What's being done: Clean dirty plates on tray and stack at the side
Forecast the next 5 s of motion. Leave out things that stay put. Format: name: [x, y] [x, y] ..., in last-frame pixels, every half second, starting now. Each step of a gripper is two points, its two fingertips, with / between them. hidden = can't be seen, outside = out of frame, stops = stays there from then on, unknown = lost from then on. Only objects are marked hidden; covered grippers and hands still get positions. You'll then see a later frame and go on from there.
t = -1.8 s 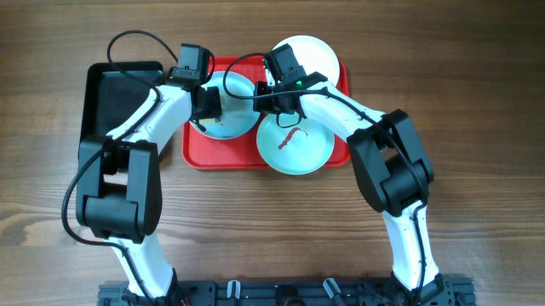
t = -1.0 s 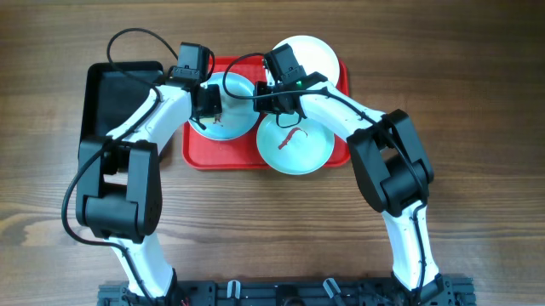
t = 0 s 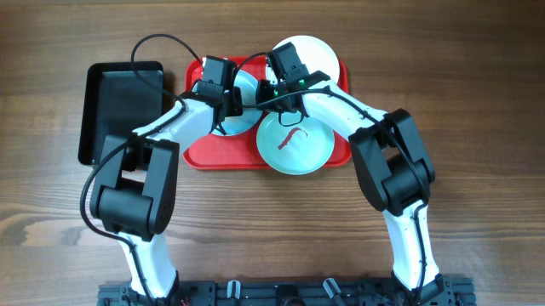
light blue plate: [227, 102] [226, 103] [224, 104] [222, 104] [222, 105] [222, 107] [221, 110] stops
yellow-green sponge: [232, 108] [227, 116] [221, 120] [207, 115] [224, 114] [218, 108] [220, 117] [229, 117] [213, 120] [229, 124] [230, 114]
robot's left gripper: [227, 100]/[228, 100] [212, 107]/[212, 107] [232, 121]/[232, 121] [197, 107]/[197, 107] [238, 107]/[239, 107] [205, 97]/[205, 97] [214, 117]/[214, 117] [229, 102]/[229, 102] [199, 123]/[200, 122] [245, 120]/[245, 120] [218, 103]/[219, 103]

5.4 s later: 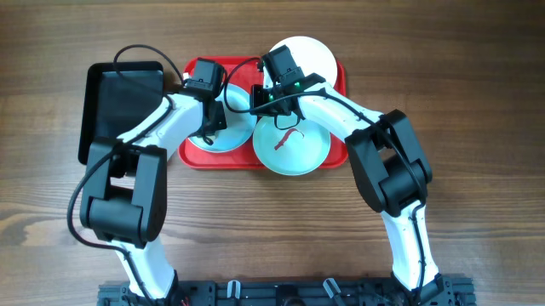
light blue plate: [221, 117] [221, 115] [221, 112] [223, 111] [228, 103] [235, 81] [245, 66] [250, 65] [261, 76] [324, 90] [388, 107]
yellow-green sponge: [214, 124] [241, 131] [225, 112] [196, 105] [169, 114] [171, 116] stops
robot's left gripper: [206, 128]/[206, 128] [251, 124]/[251, 124] [219, 93]/[219, 93] [190, 86]/[190, 85] [166, 100]/[166, 100] [170, 102]/[171, 102] stops
robot's right gripper: [251, 106]/[252, 106] [254, 104]/[254, 104] [253, 104]/[253, 104] [253, 106]/[254, 106] [265, 83]/[265, 83] [276, 75]/[276, 75] [268, 72]/[268, 72] [265, 62]/[265, 62] [271, 86]/[271, 86] [386, 69]/[386, 69] [432, 119]/[432, 119]

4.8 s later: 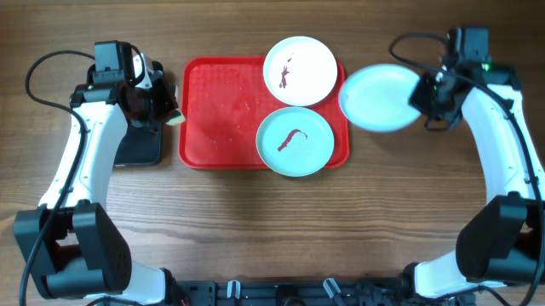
light blue plate: [381, 98] [391, 110] [393, 116] stops
mint green plate: [295, 141] [295, 141] [295, 141] [295, 141] [292, 140] [262, 138] [240, 133] [234, 128] [233, 128] stops
yellow-green sponge: [174, 117] [174, 117] [174, 117] [182, 117] [186, 116] [186, 116] [189, 116] [194, 117] [204, 121] [209, 124] [211, 136]
robot's left gripper: [173, 105]/[174, 105] [173, 105]/[174, 105] [173, 105]/[174, 105] [184, 104]/[184, 104] [186, 104]/[186, 103] [186, 104]/[186, 104] [186, 104]/[186, 104] [198, 102]/[198, 102] [207, 110]/[207, 110] [216, 113]/[216, 113] [215, 134]/[216, 134]
robot's right gripper: [424, 106]/[424, 106] [432, 119]/[432, 119] [413, 120]/[428, 128] [335, 126]/[350, 130] [329, 149]/[330, 149] [297, 147]/[297, 147] [271, 117]/[271, 117] [264, 125]/[280, 122] [270, 137]/[273, 137] [266, 135]/[266, 135] [264, 133]/[265, 133]

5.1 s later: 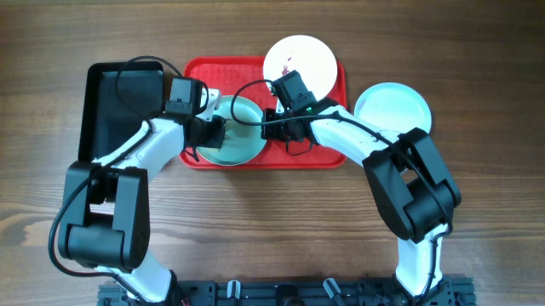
yellow-green sponge: [211, 140] [222, 136] [227, 131] [227, 132] [227, 135] [223, 142] [222, 133] [226, 136] [218, 137] [240, 139] [221, 149]
robot's left gripper: [216, 134]/[216, 134] [242, 134]/[242, 134] [217, 121]/[217, 121] [245, 141]/[245, 142] [216, 126]/[216, 126] [239, 142]/[239, 142] [215, 128]/[215, 128] [230, 129]/[230, 129] [208, 133]/[208, 133] [244, 130]/[244, 130] [225, 143]/[225, 143]

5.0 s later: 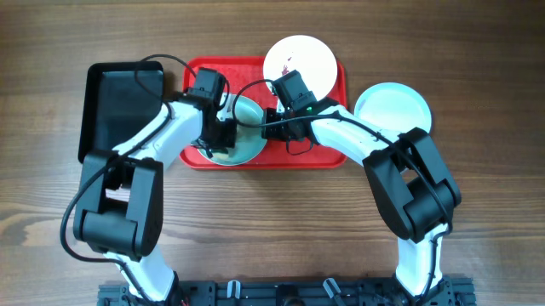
yellow-green sponge: [221, 149] [230, 134] [235, 135] [235, 137] [219, 140] [217, 135] [221, 135] [226, 141] [231, 132] [229, 138] [234, 137]
robot's left gripper: [225, 143]/[225, 143] [235, 126]/[235, 126] [228, 139]/[228, 139] [244, 131]/[244, 131] [206, 134]/[207, 134] [238, 134]/[238, 134] [213, 125]/[213, 125] [242, 140]/[242, 140] [216, 127]/[216, 127] [231, 140]/[231, 140] [235, 130]/[235, 130]

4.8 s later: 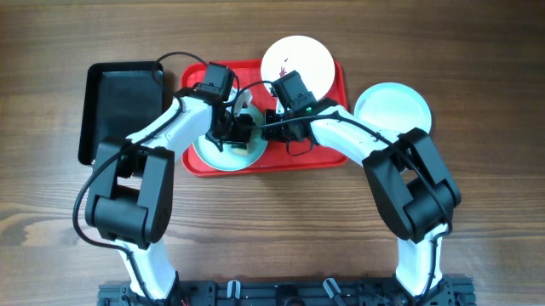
yellow-green sponge: [241, 145] [227, 137] [227, 149] [230, 148] [221, 124] [202, 113] [149, 117] [130, 127] [133, 128] stops
robot's left gripper: [247, 138]/[247, 138] [210, 134]/[210, 134] [235, 149]/[235, 149] [232, 153]/[233, 153] [224, 117]/[224, 117] [203, 95]/[203, 95] [127, 107]/[127, 107] [127, 115]/[127, 115] [133, 121]/[133, 121] stops

